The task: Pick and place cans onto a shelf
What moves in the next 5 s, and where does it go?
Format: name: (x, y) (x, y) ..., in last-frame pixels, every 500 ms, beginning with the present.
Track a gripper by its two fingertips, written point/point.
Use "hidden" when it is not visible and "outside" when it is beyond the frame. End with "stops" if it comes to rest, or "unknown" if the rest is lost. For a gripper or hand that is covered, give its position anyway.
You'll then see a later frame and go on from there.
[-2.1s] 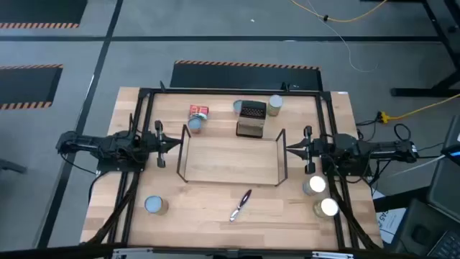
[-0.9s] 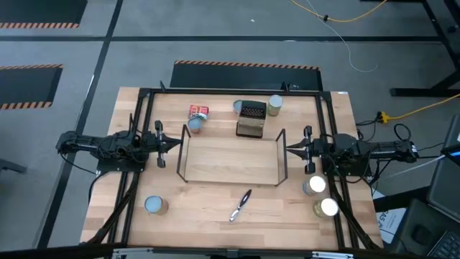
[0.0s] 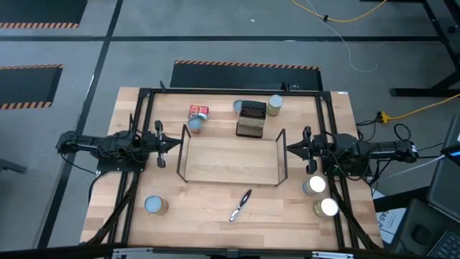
green can with silver lid: (275, 105) (275, 105) (275, 105) (275, 105) (275, 105) (275, 105) (274, 106) (273, 105) (273, 105) (278, 102) (286, 86)
robot's right gripper: (287, 149)/(287, 146) (291, 143)/(291, 134) (302, 123)/(305, 115) (294, 104)/(301, 97) (287, 97)/(293, 90) (279, 106)/(282, 99) (273, 108)/(275, 101) (273, 108)/(274, 104) (273, 107)/(273, 106) (278, 102)/(278, 102) (285, 88)/(285, 88)

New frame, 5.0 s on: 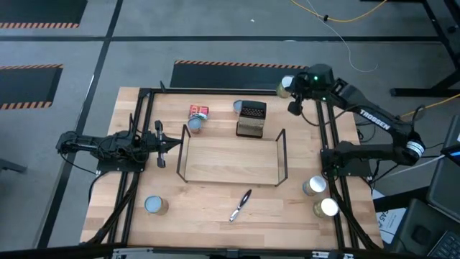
green can with silver lid: (286, 86) (280, 90) (266, 123) (265, 135) (264, 143) (263, 146) (262, 145) stops
robot's right gripper: (285, 88)/(285, 88) (280, 95)/(280, 95) (269, 128)/(269, 128) (265, 141)/(265, 141) (263, 147)/(263, 147) (262, 148)/(262, 148) (261, 149)/(261, 148) (261, 148)/(261, 148) (261, 148)/(261, 148) (260, 150)/(262, 146) (259, 150)/(261, 143)

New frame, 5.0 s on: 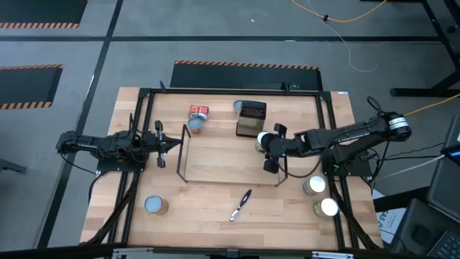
robot's left gripper: (183, 142)/(183, 142) (175, 131)/(175, 132) (168, 112)/(170, 115) (180, 98)/(183, 101) (197, 92)/(200, 94) (205, 106)/(207, 107) (202, 118)/(205, 119) (200, 119)/(203, 120) (201, 124)/(203, 125) stops
robot's right gripper: (259, 150)/(261, 143) (270, 140)/(271, 132) (279, 128)/(282, 121) (280, 121)/(283, 114) stops

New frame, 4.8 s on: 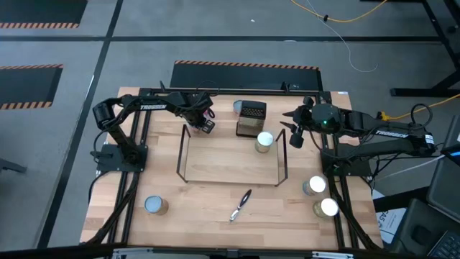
orange can with blue-grey lid: (195, 124) (199, 119) hidden hidden (225, 161) (217, 164) stops
red can with colourful label: (200, 112) hidden hidden hidden (201, 96) (201, 97) (200, 101) (200, 105) (199, 109) (198, 114) (198, 119)
robot's left gripper: (202, 127)/(202, 127) (208, 122)/(208, 122) (223, 121)/(223, 121) (230, 144)/(230, 144) (224, 167)/(224, 167) (218, 169)/(218, 169) (220, 169)/(220, 171) (225, 166)/(225, 170) (218, 148)/(217, 153) (192, 137)/(192, 141) (186, 140)/(186, 144)
robot's right gripper: (280, 122)/(282, 115) (280, 122)/(282, 115) (280, 123)/(282, 116) (279, 126)/(281, 118) (277, 134)/(278, 127) (271, 135)/(272, 128) (265, 135)/(266, 128) (256, 138)/(257, 131) (244, 147)/(243, 139) (226, 154)/(225, 146) (218, 173)/(216, 166)

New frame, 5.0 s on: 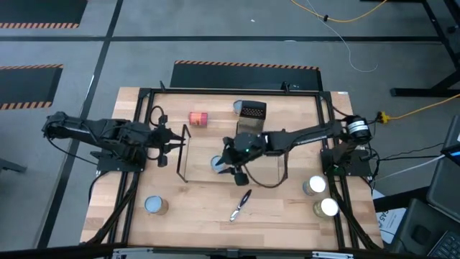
orange can with blue-grey lid: (218, 164) (218, 164) (217, 165) (218, 165) (231, 166) (247, 167) (261, 167) stops
red can with colourful label: (198, 119) (198, 125) stops
robot's right gripper: (218, 173)/(216, 166) (217, 173)/(216, 166) (218, 174)/(217, 168) (218, 171)/(218, 171) (230, 175)/(230, 174) (252, 171)/(252, 171) (259, 174)/(259, 173) (260, 174)/(260, 174) (262, 175)/(262, 172) (259, 175)/(258, 172) (254, 167)/(253, 163)

